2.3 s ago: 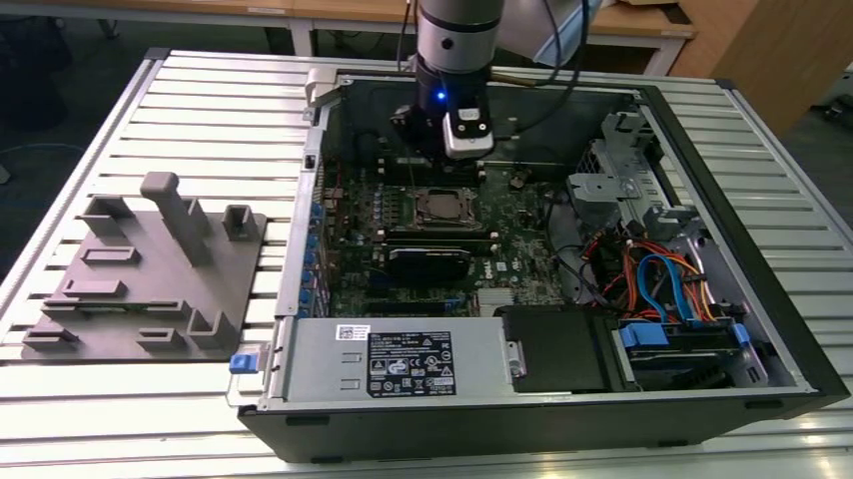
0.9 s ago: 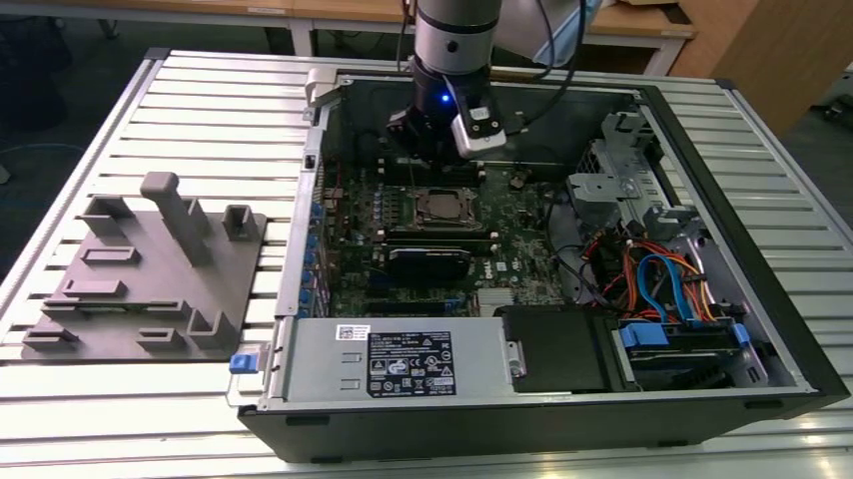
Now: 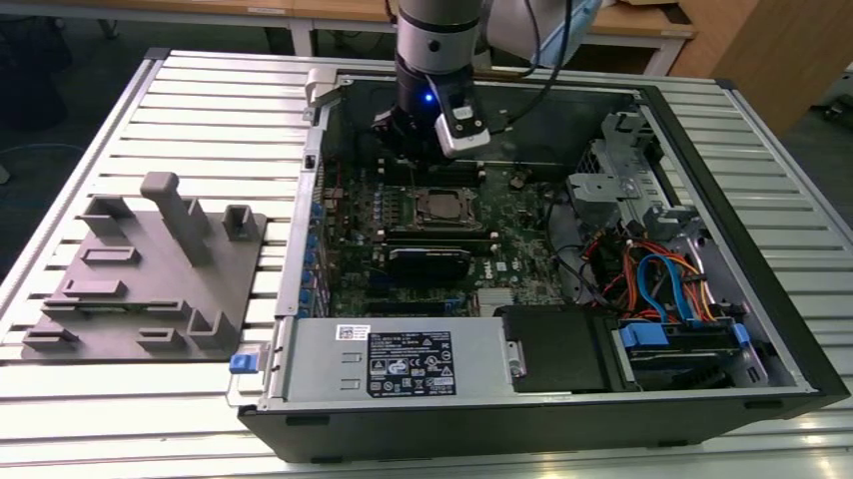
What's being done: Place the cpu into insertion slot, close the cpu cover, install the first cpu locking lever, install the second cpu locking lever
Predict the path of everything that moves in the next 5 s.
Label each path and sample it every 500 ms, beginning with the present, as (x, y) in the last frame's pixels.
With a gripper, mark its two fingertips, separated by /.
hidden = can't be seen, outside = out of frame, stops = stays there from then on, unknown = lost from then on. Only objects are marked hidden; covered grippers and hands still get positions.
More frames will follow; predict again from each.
gripper: (420, 189)/(420, 189) (413, 189)/(413, 189) (411, 189)/(411, 189) (407, 188)/(407, 188) (405, 187)/(405, 187) (404, 184)/(404, 184) (402, 182)/(401, 182) (401, 180)/(401, 180) (401, 176)/(401, 176) stops

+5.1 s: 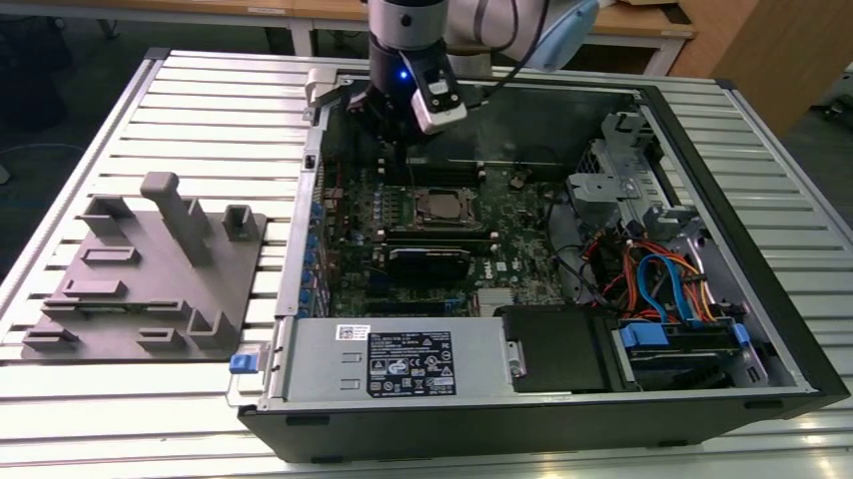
gripper: (400, 172)/(400, 172) (400, 170)/(399, 170) (401, 169)/(400, 169) (406, 169)/(406, 169) (410, 169)/(410, 169) (415, 169)/(415, 169) (419, 169)/(419, 169) (423, 170)/(422, 170) (426, 170)/(426, 170) stops

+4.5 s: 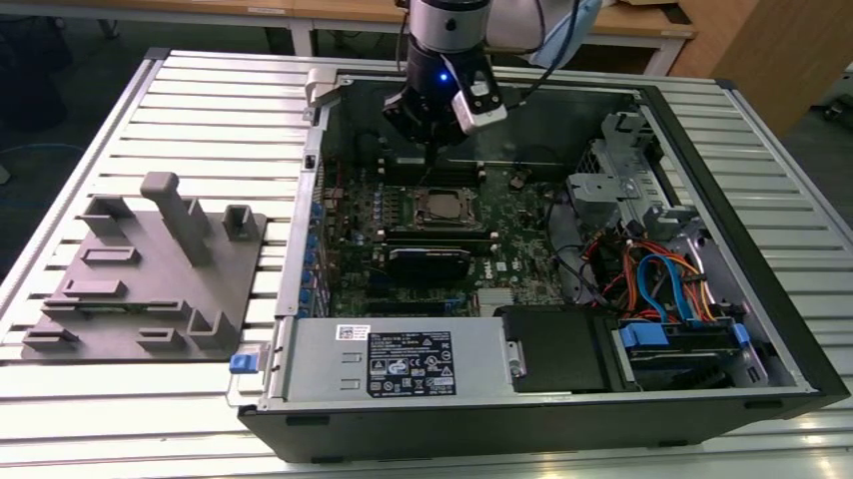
gripper: (428, 171)/(428, 171) (432, 173)/(432, 172) (435, 174)/(435, 174) stops

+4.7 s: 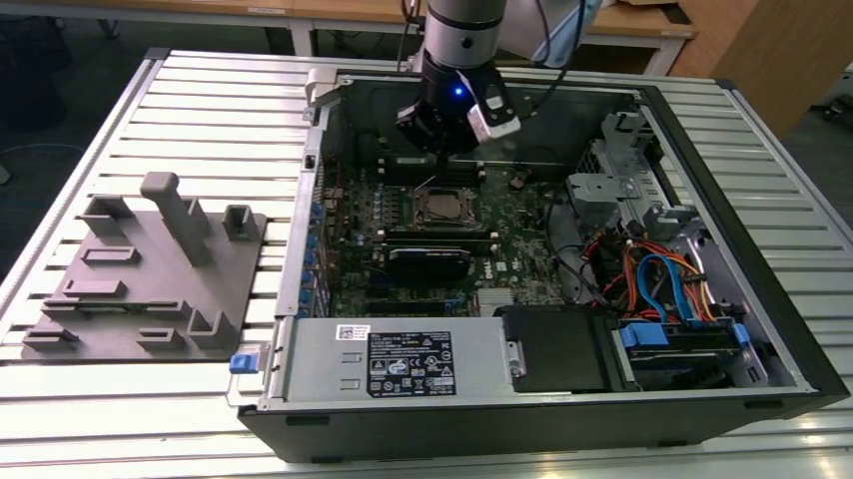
gripper: (438, 178)/(438, 178) (440, 178)/(440, 178) (442, 178)/(442, 178) (443, 180)/(443, 180) (445, 182)/(445, 182) (447, 183)/(447, 183) (449, 184)/(449, 184) (450, 185)/(450, 185) stops

